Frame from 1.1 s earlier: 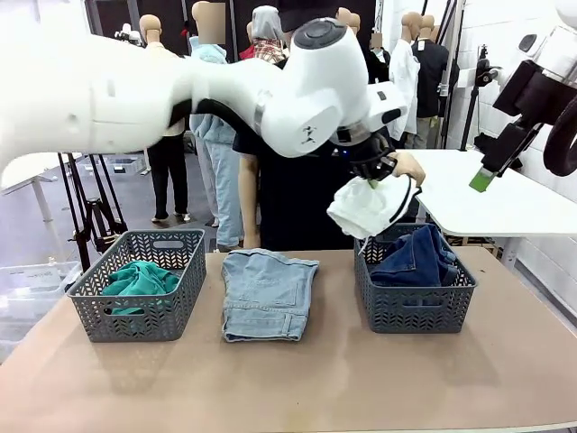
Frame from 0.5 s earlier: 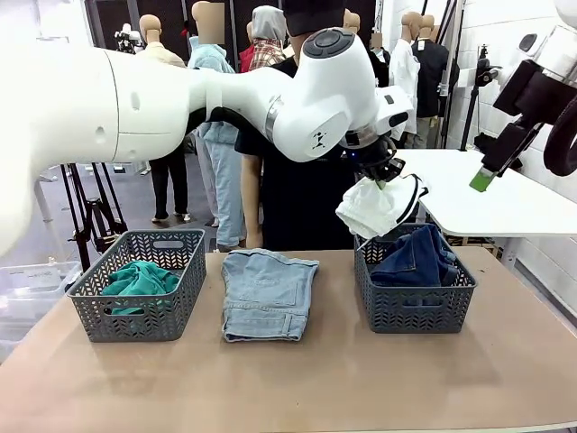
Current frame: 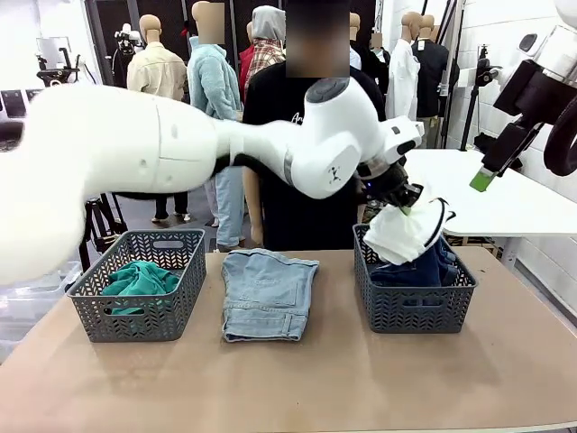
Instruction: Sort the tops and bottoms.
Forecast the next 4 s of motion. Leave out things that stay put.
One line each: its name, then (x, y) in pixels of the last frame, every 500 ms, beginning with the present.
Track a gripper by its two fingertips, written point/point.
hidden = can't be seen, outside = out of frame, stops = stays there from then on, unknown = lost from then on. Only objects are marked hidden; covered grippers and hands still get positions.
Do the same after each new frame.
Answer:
white shorts with black trim: (408, 229) (410, 250) (411, 254) stops
robot's left gripper: (407, 209)/(405, 208) (406, 233)/(404, 232) (401, 250)/(398, 249) (406, 254)/(400, 252) (422, 237)/(399, 231) (430, 231)/(395, 223) (430, 232)/(396, 224) (430, 232)/(396, 224) (411, 216)/(378, 208)

